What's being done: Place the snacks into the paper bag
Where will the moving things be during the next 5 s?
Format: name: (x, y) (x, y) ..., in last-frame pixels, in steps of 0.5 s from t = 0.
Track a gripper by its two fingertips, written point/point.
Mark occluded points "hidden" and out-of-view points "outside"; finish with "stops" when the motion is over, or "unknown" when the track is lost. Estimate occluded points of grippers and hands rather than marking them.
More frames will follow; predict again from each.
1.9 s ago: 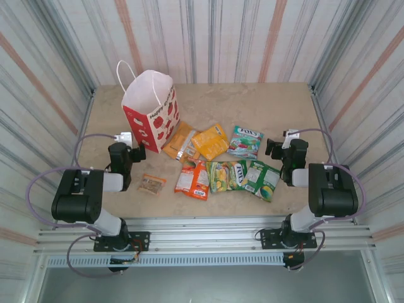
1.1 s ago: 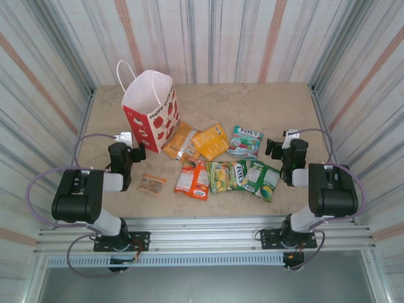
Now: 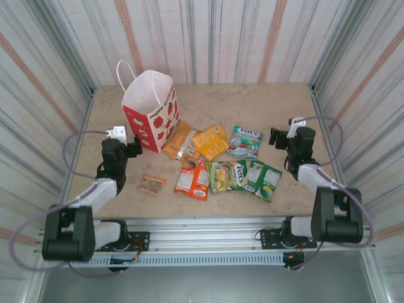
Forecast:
teal Fox's candy packet: (245, 142) (245, 142) (245, 142) (245, 142) (245, 142) (244, 142) (245, 141) (246, 140) (234, 143) (222, 148) (217, 150)
robot's left gripper: (115, 138)/(137, 136) (128, 137)/(145, 138) (157, 159)/(166, 159) (160, 161)/(168, 161) (160, 160)/(169, 159) (158, 157)/(167, 156) (160, 156)/(168, 156) (172, 154)/(180, 156) (194, 137)/(199, 146) (210, 138)/(212, 150) (213, 146)/(213, 149)
robot's right gripper: (272, 129)/(293, 132) (267, 127)/(287, 134) (255, 147)/(271, 155) (253, 146)/(265, 152) (251, 144)/(262, 149) (253, 143)/(256, 144) (254, 141)/(255, 141) (255, 132)/(255, 132) (241, 137)/(241, 137) (229, 143)/(229, 143) (227, 143)/(227, 143)

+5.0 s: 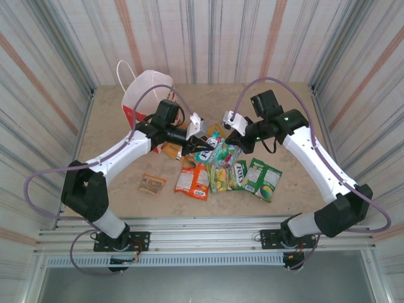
teal Fox's candy packet: (217, 150) (211, 126) (167, 61) (140, 58) (141, 75) (141, 85) hidden hidden hidden hidden hidden
robot's left gripper: (213, 146)/(213, 149) (206, 123)/(207, 126) (161, 61)/(163, 63) (132, 60)/(135, 61) (132, 71)/(134, 72) (130, 76)/(143, 80) (125, 96)/(137, 96) (135, 165)/(143, 157) (145, 198)/(148, 189) (148, 199)/(149, 190) (150, 194)/(151, 186)
robot's right gripper: (227, 143)/(227, 143) (235, 137)/(247, 127) (226, 136)/(238, 130) (217, 142)/(229, 137) (215, 142)/(227, 136) (216, 142)/(228, 137) (210, 143)/(221, 143) (192, 158)/(203, 160) (185, 156)/(196, 159) stops

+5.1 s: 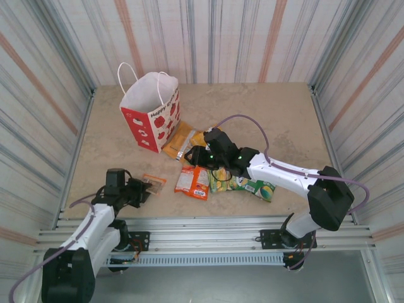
small clear snack packet: (152, 184) (150, 171) (143, 137) (140, 99) hidden hidden hidden hidden hidden hidden hidden
robot's left gripper: (150, 192)/(151, 185) (149, 182)/(150, 181) (143, 142)/(144, 142) (133, 98)/(134, 98) (140, 85)/(149, 87) (137, 94)/(147, 96) (152, 156)/(160, 152) (169, 179)/(175, 175) (175, 180)/(182, 176) (181, 179)/(188, 176) (186, 178)/(190, 177)
robot's right gripper: (186, 157)/(197, 160) (188, 157)/(199, 160) (197, 149)/(209, 150) (197, 148)/(209, 148) (198, 147)/(210, 148) (201, 145)/(213, 146) (200, 166)/(212, 167) (199, 171)/(210, 172) (199, 175)/(210, 176) (200, 180)/(209, 180) (200, 180)/(208, 181)

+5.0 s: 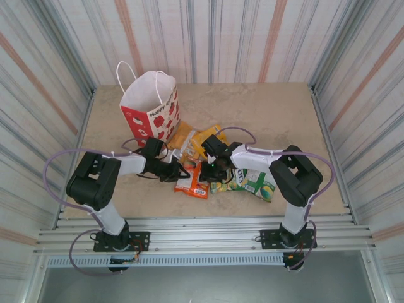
orange Fox's candy packet: (193, 178) (185, 164) (172, 128) (169, 73) (148, 42) (149, 66) (150, 90) hidden hidden hidden hidden
robot's left gripper: (186, 178)/(190, 177) (181, 165)/(183, 164) (165, 128)/(168, 130) (158, 77)/(161, 79) (138, 47)/(142, 49) (143, 67)/(146, 69) (145, 90)/(149, 92) (134, 86)/(147, 93) (138, 103)/(153, 110) (152, 106)/(163, 113) (159, 114)/(159, 114)
robot's right gripper: (200, 180)/(208, 181) (201, 163)/(211, 165) (205, 141)/(216, 141) (204, 140)/(215, 139) (203, 141)/(214, 140) (201, 144)/(211, 143) (200, 147)/(210, 145) (200, 145)/(210, 144) (200, 145)/(210, 143) (201, 146)/(211, 144) (193, 142)/(203, 142)

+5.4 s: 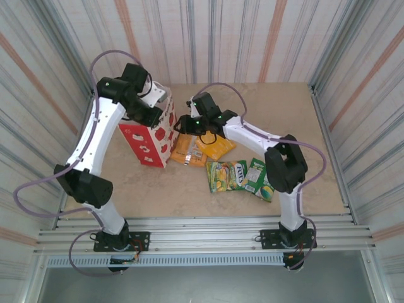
dark green candy packet: (261, 180) (261, 180) (261, 180) (261, 180) (261, 180) (261, 180) (261, 180) (251, 174) (251, 173) (251, 163) (252, 152)
red and white paper bag: (148, 123) (140, 134) (136, 137) stops
robot's left gripper: (157, 123)/(157, 123) (155, 135)/(156, 135) (144, 135)/(157, 138) (149, 140)/(163, 146) (180, 160)/(192, 167) (214, 162)/(225, 165) (235, 165)/(244, 167) (242, 168)/(250, 169) (236, 170)/(240, 170) (235, 172)/(237, 172) (228, 163)/(236, 165)
robot's right gripper: (175, 128)/(184, 130) (161, 133)/(169, 134) (163, 135)/(172, 137) (184, 138)/(195, 139) (242, 161)/(252, 166) (273, 170)/(280, 180) (269, 177)/(276, 188) (254, 171)/(262, 180) (257, 173)/(265, 183) (256, 171)/(259, 176) (260, 165)/(261, 165)

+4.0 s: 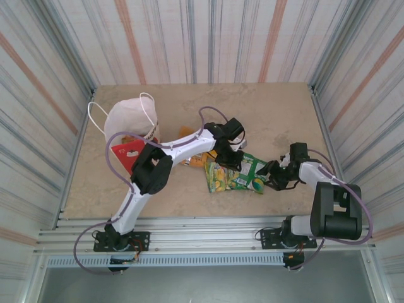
dark green candy packet: (251, 173) (251, 163) (252, 152) (251, 135) (236, 118) (226, 114) (210, 105) (168, 86) (129, 86) (123, 107) (122, 116)
robot's left gripper: (236, 170)/(240, 170) (235, 172)/(237, 172) (228, 164)/(236, 165) (223, 143)/(235, 141) (210, 127)/(222, 124) (216, 118)/(221, 117) (207, 116)/(209, 116) (165, 91)/(169, 92) (120, 83)/(124, 84) (119, 111)/(123, 112) (123, 120)/(127, 121)
robot's right gripper: (257, 173)/(265, 182) (256, 171)/(259, 176) (260, 165)/(261, 166) (258, 136)/(259, 136) (247, 116)/(247, 116) (236, 113)/(236, 113) (234, 114)/(235, 116) (220, 118)/(223, 120) (213, 127)/(217, 130) (210, 130)/(215, 133) (211, 131)/(215, 133)

